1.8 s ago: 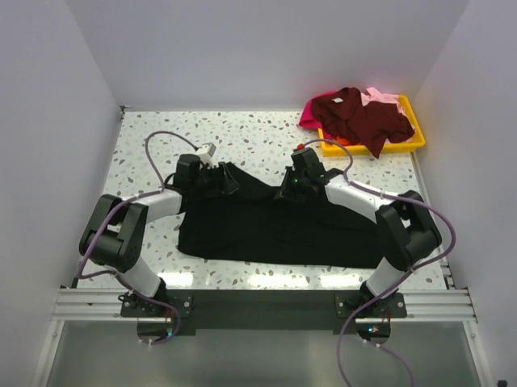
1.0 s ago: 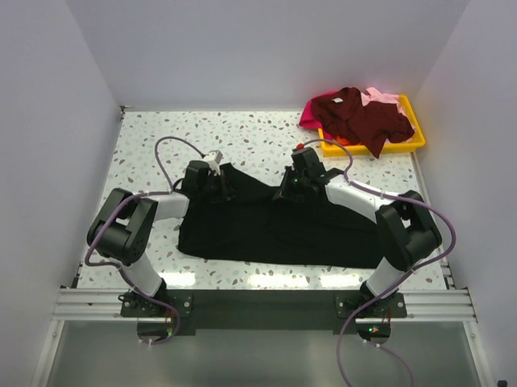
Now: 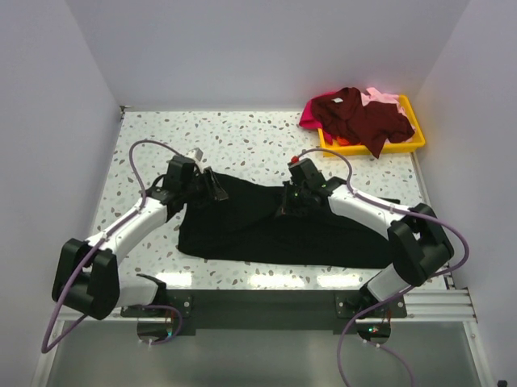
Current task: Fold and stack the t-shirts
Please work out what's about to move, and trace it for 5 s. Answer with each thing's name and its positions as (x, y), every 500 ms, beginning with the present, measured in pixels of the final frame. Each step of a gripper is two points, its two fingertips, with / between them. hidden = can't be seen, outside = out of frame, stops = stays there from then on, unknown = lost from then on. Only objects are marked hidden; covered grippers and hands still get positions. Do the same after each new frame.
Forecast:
robot's left gripper: (217, 199)/(227, 195) (212, 206)/(227, 204) (220, 224)/(234, 224) (226, 226)/(237, 226) (234, 228)/(234, 228) (234, 208)/(234, 208) (233, 185)/(235, 184) (223, 189)/(234, 186) (226, 194)/(238, 191) stops
robot's right gripper: (277, 215)/(277, 215) (277, 218)/(277, 218) (276, 218)/(276, 218) (276, 218)/(276, 218) (277, 218)/(277, 218) (278, 212)/(278, 212) (279, 198)/(279, 198) stops

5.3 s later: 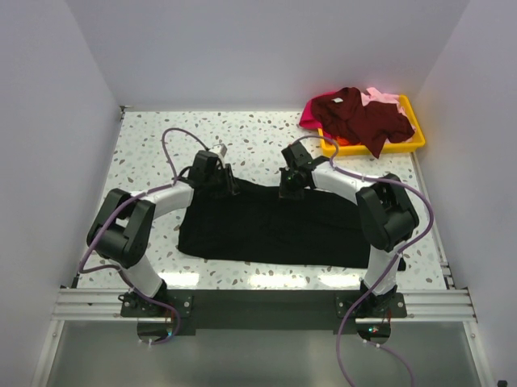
robot's left gripper: (234, 191)/(240, 190) (231, 197)/(234, 197) (230, 212)/(232, 211) (224, 236)/(227, 236) (218, 234)/(233, 231) (225, 226)/(238, 224) (235, 228)/(239, 228) (240, 237)/(240, 237) (238, 247)/(238, 247) (230, 242)/(232, 242) (224, 234)/(239, 230)
robot's right gripper: (279, 201)/(279, 201) (284, 203)/(284, 203) (281, 227)/(281, 227) (286, 235)/(286, 235) (285, 237)/(285, 237) (284, 237)/(284, 237) (283, 237)/(283, 237) (283, 236)/(283, 236) (281, 235)/(281, 235) (282, 238)/(282, 238) (278, 236)/(289, 235)

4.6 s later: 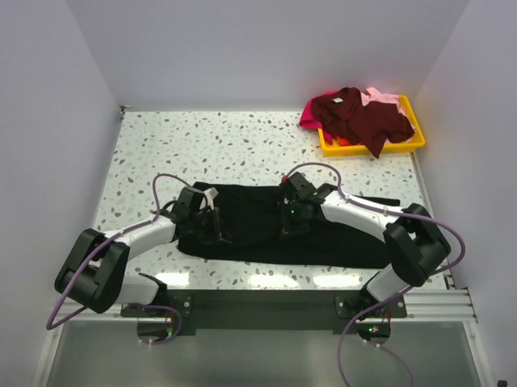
robot's left gripper: (230, 241)/(232, 240) (223, 229)/(238, 225) (198, 206)/(215, 201) (199, 206)/(214, 201) (208, 205)/(208, 205) (201, 205)/(201, 205) (195, 204)/(205, 200) (206, 201)/(229, 198) (219, 209)/(241, 206) stops
robot's right gripper: (281, 238)/(281, 238) (278, 235)/(292, 234) (290, 208)/(306, 209) (292, 205)/(308, 207) (308, 210)/(324, 213) (312, 206)/(327, 212) (315, 200)/(331, 206) (294, 217)/(311, 219) (281, 227)/(295, 229) (279, 235)/(283, 235) (282, 238)/(282, 238)

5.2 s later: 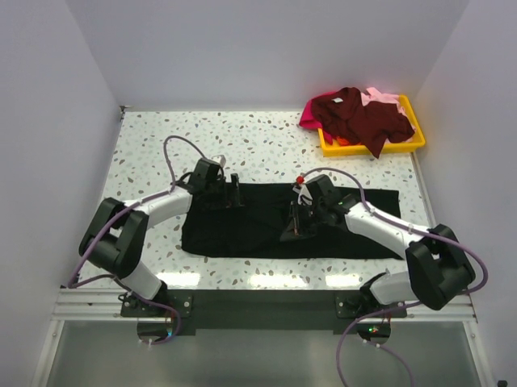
robot's left gripper: (221, 206)/(243, 203) (218, 204)/(242, 202) (195, 202)/(219, 195) (190, 206)/(214, 200) (186, 206)/(210, 199) (186, 207)/(210, 200) (186, 207)/(209, 200) (190, 205)/(211, 198) (198, 197)/(211, 193) (206, 194)/(207, 193) (202, 183)/(202, 183)
robot's right gripper: (282, 239)/(282, 239) (291, 228)/(303, 228) (246, 243)/(260, 237) (226, 250)/(240, 243) (239, 249)/(242, 247) (237, 253)/(243, 249) (239, 252)/(254, 244) (283, 203)/(299, 203) (326, 194)/(341, 198) (350, 194)/(365, 201) (353, 198)/(367, 206)

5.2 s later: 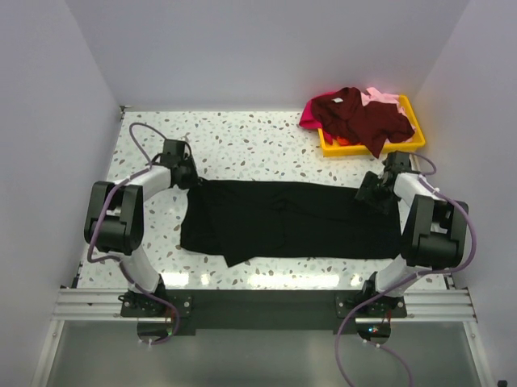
black t-shirt: (289, 220) (289, 214) (289, 213) (289, 213) (287, 211) (281, 207) (273, 205) (271, 205) (270, 203) (261, 204) (254, 205)
robot's left gripper: (200, 183)/(200, 183) (199, 179)/(199, 179) (188, 164)/(206, 159) (220, 189)/(243, 184) (216, 201)/(238, 194) (208, 180)/(228, 171) (198, 158)/(220, 150) (189, 170)/(213, 162) (193, 184)/(216, 176) (197, 159)/(220, 153) (197, 146)/(220, 141)
robot's right gripper: (354, 203)/(368, 211) (358, 197)/(372, 206) (365, 189)/(383, 199) (351, 189)/(370, 197) (334, 205)/(353, 209) (323, 209)/(342, 211) (297, 226)/(318, 226) (301, 220)/(324, 219) (301, 228)/(324, 229) (273, 239)/(296, 238) (264, 247)/(288, 243)

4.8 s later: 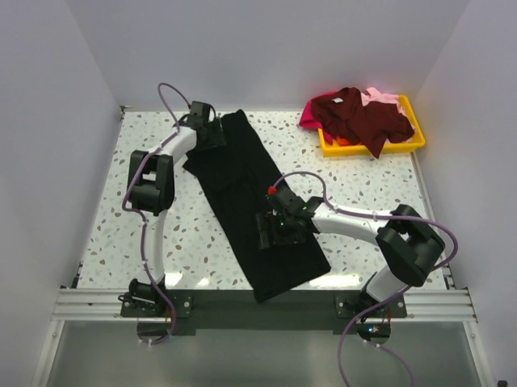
black t-shirt: (254, 205) (254, 204) (253, 202) (249, 198) (246, 194) stops
robot's left gripper: (198, 149)/(221, 144) (197, 157)/(221, 152) (200, 166)/(223, 160) (202, 150)/(224, 145) (198, 148)/(222, 144) (202, 186)/(229, 182) (204, 235)/(232, 231) (200, 251)/(225, 248) (205, 264)/(227, 262) (206, 277)/(226, 273) (208, 278)/(219, 275)
robot's right gripper: (260, 249)/(283, 246) (274, 245)/(299, 241) (277, 262)/(302, 256) (257, 261)/(282, 254) (254, 256)/(279, 248) (280, 262)/(305, 256) (291, 268)/(309, 265) (293, 269)/(304, 267) (292, 267)/(299, 266) stops

